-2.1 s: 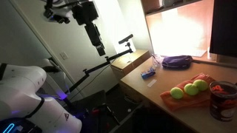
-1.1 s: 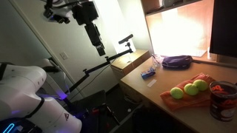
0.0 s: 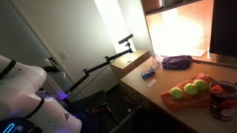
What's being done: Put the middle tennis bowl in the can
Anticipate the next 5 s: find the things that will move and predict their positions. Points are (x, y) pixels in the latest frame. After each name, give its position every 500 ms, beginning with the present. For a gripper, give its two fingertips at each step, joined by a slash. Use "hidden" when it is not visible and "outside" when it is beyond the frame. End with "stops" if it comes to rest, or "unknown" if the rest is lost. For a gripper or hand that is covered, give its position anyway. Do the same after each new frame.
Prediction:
gripper: outside outside outside outside outside outside/(173, 11) (206, 4)/(188, 18) (192, 26)/(176, 33) (183, 39)/(166, 42) (182, 38)/(166, 41) (183, 55)/(168, 57)

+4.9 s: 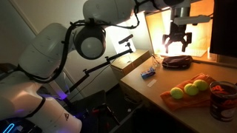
gripper: (183, 52)/(168, 53) (179, 69)/(167, 70) (176, 71)/(164, 71) (176, 72)/(163, 70) (178, 74)/(164, 70) (186, 71)/(172, 66) (185, 72)/(172, 66) (185, 75)/(172, 68) (187, 78)/(177, 68) (191, 76)/(183, 66) (192, 80)/(189, 70)

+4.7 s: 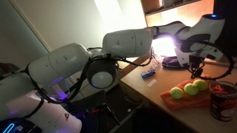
yellow tennis ball: (191, 89) (191, 89) (191, 89) (191, 89) (191, 89) (191, 89) (191, 89) (192, 89) (192, 89) (196, 86) (204, 79)
yellow tennis ball: (200, 85) (200, 85) (200, 85) (200, 85) (200, 85) (201, 85) (201, 85) (201, 85) (201, 85) (205, 83) (213, 78)
yellow tennis ball: (177, 93) (177, 93) (177, 93) (177, 93) (177, 93) (177, 93) (177, 93) (177, 93) (177, 93) (179, 92) (183, 89)
orange towel: (191, 93) (191, 93) (191, 93) (191, 93) (191, 93) (191, 93) (191, 93) (191, 93) (191, 93) (192, 93) (196, 91)
gripper: (193, 78)/(187, 67) (190, 81)/(190, 72) (186, 84)/(190, 77) (189, 89)/(194, 81) (187, 88)/(191, 81) (183, 90)/(187, 83) (184, 90)/(188, 83) (186, 90)/(192, 83) (186, 90)/(191, 85) (188, 89)/(192, 84) (202, 83)/(203, 75)

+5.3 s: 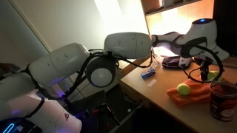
yellow tennis ball: (207, 77) (211, 74) (211, 76) (198, 78) (191, 80) (189, 81) (182, 81) (174, 76) (171, 70) (171, 63) (177, 57)
yellow tennis ball: (215, 76) (218, 75) (219, 76) (227, 74) (236, 72) hidden hidden hidden hidden hidden hidden
yellow tennis ball: (183, 89) (183, 89) (183, 89) (182, 90) (180, 92) (179, 94) stops
dark brown can: (224, 101) (225, 102) (228, 103) (231, 103) (233, 102) stops
gripper: (205, 80)/(205, 73) (211, 78)/(209, 69) (211, 79)/(208, 71) (198, 83)/(193, 76) (194, 84)/(186, 78) (192, 86)/(183, 80) (186, 87)/(178, 81) (178, 80)/(170, 74) (171, 77)/(164, 70) (170, 72)/(163, 65) (177, 60)/(170, 54)

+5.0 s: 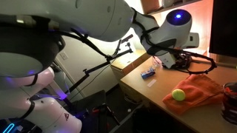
yellow tennis ball: (177, 57) (178, 60) (179, 62) (179, 61) (179, 59) (181, 58) (184, 54) (188, 50) (203, 53) (214, 57) (224, 61)
gripper: (177, 60)/(170, 54) (182, 65)/(176, 57) (185, 70)/(182, 61) (180, 65)/(175, 58) (179, 65)/(174, 58) (179, 66)/(174, 58) (187, 65)/(181, 57) (188, 57)/(181, 49) (203, 57)/(195, 48) (214, 71)/(206, 60) (225, 74)/(217, 62)

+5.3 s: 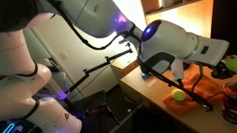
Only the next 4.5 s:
yellow tennis ball: (231, 64) (232, 69) (230, 72) (229, 77) (230, 79) (231, 80) (234, 81) (236, 71) hidden hidden
gripper: (233, 74)/(226, 60) outside/(231, 65) (234, 81)/(229, 67) (232, 87)/(228, 73) (231, 90)/(229, 75) (235, 89)/(233, 74) outside/(236, 78) outside outside outside

